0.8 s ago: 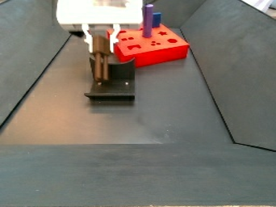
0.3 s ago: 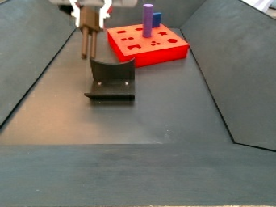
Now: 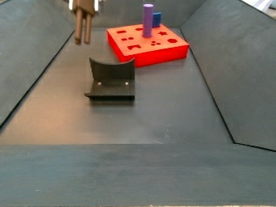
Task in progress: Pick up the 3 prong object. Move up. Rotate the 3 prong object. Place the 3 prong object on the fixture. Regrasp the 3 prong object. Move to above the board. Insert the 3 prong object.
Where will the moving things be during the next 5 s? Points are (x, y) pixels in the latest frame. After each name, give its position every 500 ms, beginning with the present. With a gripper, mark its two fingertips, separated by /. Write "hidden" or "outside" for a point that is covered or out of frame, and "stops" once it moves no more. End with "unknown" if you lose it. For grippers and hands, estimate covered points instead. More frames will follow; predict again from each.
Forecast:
brown three-prong object: (84, 15) (85, 2) hidden hidden hidden hidden hidden (157, 9) (157, 17) (157, 26) (152, 30)
gripper: (77, 12)/(95, 13) outside outside outside outside outside outside (153, 8)/(164, 9) (153, 21)/(165, 21) (152, 23)/(163, 24) (146, 31)/(156, 32)

